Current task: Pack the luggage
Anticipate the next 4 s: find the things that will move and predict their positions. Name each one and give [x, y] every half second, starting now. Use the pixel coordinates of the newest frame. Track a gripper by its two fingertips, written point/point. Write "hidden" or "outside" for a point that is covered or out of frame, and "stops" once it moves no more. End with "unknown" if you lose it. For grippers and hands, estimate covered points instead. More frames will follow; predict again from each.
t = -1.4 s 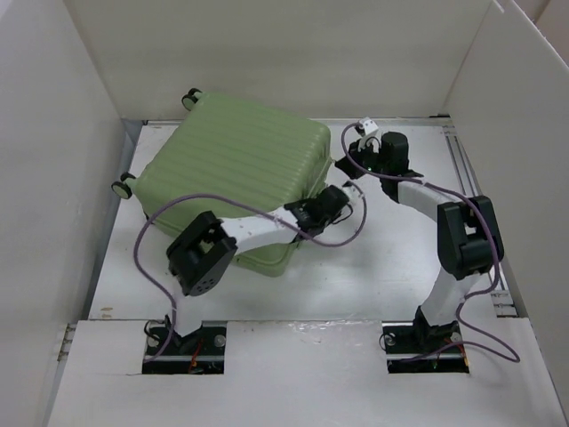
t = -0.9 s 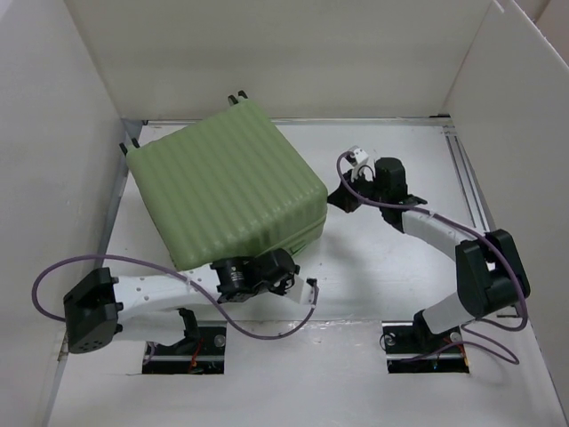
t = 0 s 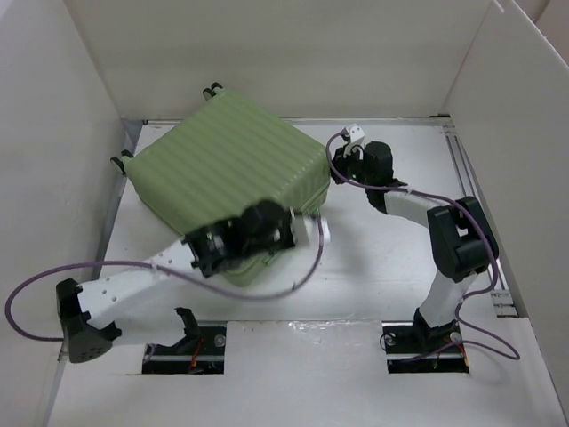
green hard-shell suitcase: [229, 184] [229, 184] [241, 175] [285, 151] [292, 153] [298, 152] [318, 148] [328, 146] [330, 146]
robot's left gripper: [291, 223]/[293, 230] [123, 195]/[125, 194] [143, 195]/[144, 195] [207, 164]/[208, 164] [215, 169]/[216, 169] [216, 179]/[217, 180] [233, 201]/[234, 201] [241, 209]/[242, 209] [205, 188]/[208, 188]
robot's right gripper: [325, 164]/[325, 164] [323, 164]/[323, 164] [327, 169]/[327, 169] [352, 198]/[352, 198] [357, 204]/[357, 204] [362, 200]/[368, 198] [389, 186]/[406, 184] [412, 170]/[434, 170] [446, 177]/[475, 183]

